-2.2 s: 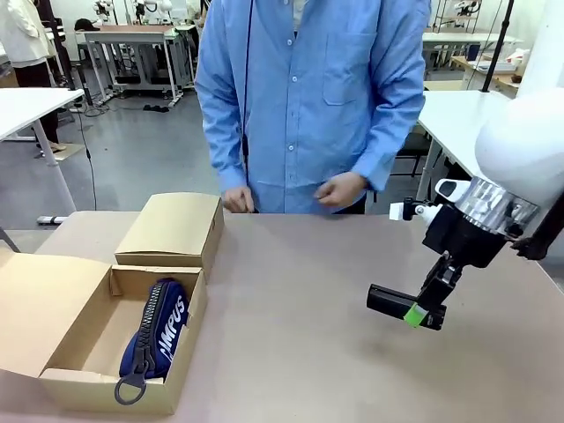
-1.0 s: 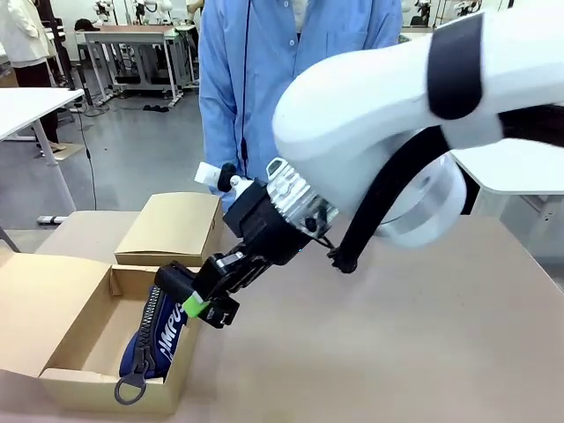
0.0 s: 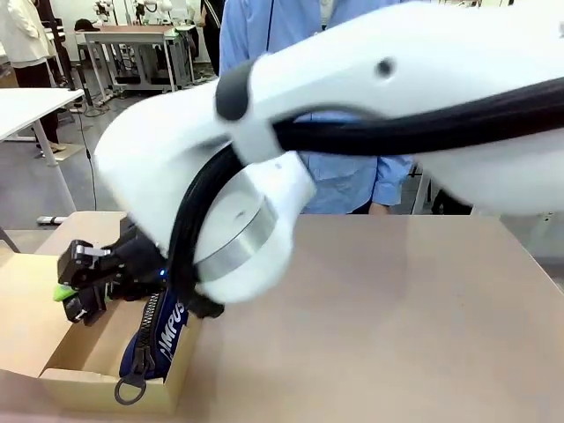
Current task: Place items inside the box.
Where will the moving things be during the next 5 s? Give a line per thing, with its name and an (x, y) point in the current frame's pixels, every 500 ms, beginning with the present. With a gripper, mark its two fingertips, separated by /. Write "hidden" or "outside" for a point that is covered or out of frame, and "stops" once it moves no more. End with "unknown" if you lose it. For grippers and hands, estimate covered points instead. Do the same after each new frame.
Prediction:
black stapler: (92, 298) (105, 318) (110, 337) (108, 350) (109, 351) stops
robot's right gripper: (88, 301)/(61, 294) (96, 316)/(71, 309) (119, 334)/(81, 323) (121, 330)/(74, 316) (123, 323)/(69, 306) (169, 302)/(127, 275) (243, 296)/(221, 257) (243, 296)/(221, 257) (243, 296)/(221, 257) (280, 291)/(266, 247) (286, 260)/(276, 218)

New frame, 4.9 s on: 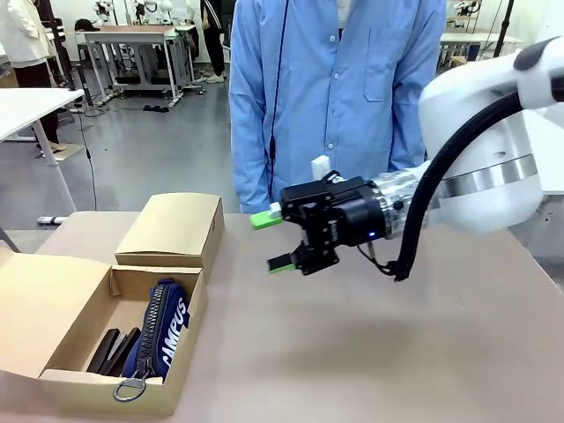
robot's right gripper: (269, 267)/(255, 224) (383, 264)/(393, 225) (514, 263)/(531, 226) (523, 259)/(539, 222) stops

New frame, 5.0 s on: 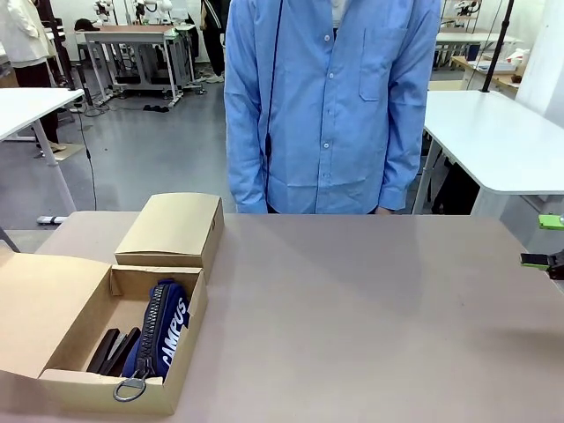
cardboard box with hinged lid: (99, 330) (99, 330) (99, 326) (99, 319) (100, 312) (119, 321) (125, 333) stops
robot's left gripper: outside outside outside/(24, 288) outside/(20, 266) outside/(28, 240) (58, 269)/(90, 229) (142, 269)/(154, 234) (163, 300)/(172, 264) (139, 265)/(149, 232) (5, 238)/(27, 234) (2, 273)/(27, 283)

